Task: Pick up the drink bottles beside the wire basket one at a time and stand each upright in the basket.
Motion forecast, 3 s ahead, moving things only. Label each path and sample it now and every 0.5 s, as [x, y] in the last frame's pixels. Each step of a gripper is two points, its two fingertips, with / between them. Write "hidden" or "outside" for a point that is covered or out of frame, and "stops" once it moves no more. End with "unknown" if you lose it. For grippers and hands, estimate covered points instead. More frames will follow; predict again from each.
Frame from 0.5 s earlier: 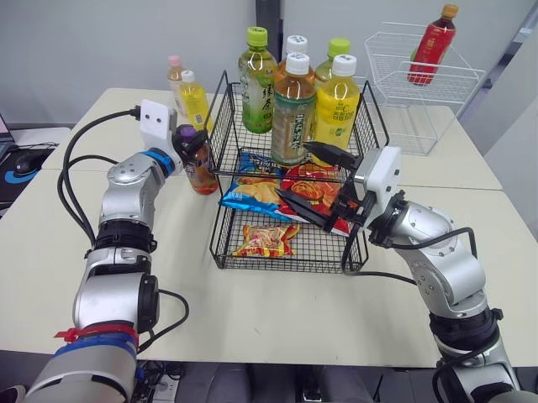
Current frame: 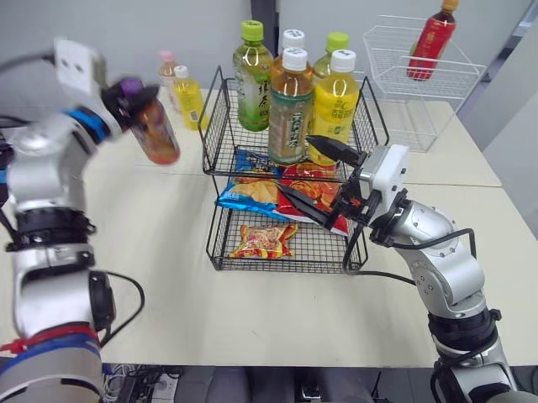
purple-capped drink bottle: [152, 126] [186, 117] [220, 108] [241, 103] stops
left gripper: [135, 78]/[159, 86] [175, 64]/[198, 75] [214, 49]/[237, 63] [217, 35]/[248, 54] [127, 22]/[168, 39] [81, 67]/[125, 81] [104, 198]/[138, 210]
right gripper: [306, 138]/[277, 184] [308, 134]/[277, 181] [311, 131]/[277, 177] [321, 119]/[284, 167] [366, 75]/[321, 126] [398, 88]/[357, 134] [410, 187]/[393, 215]

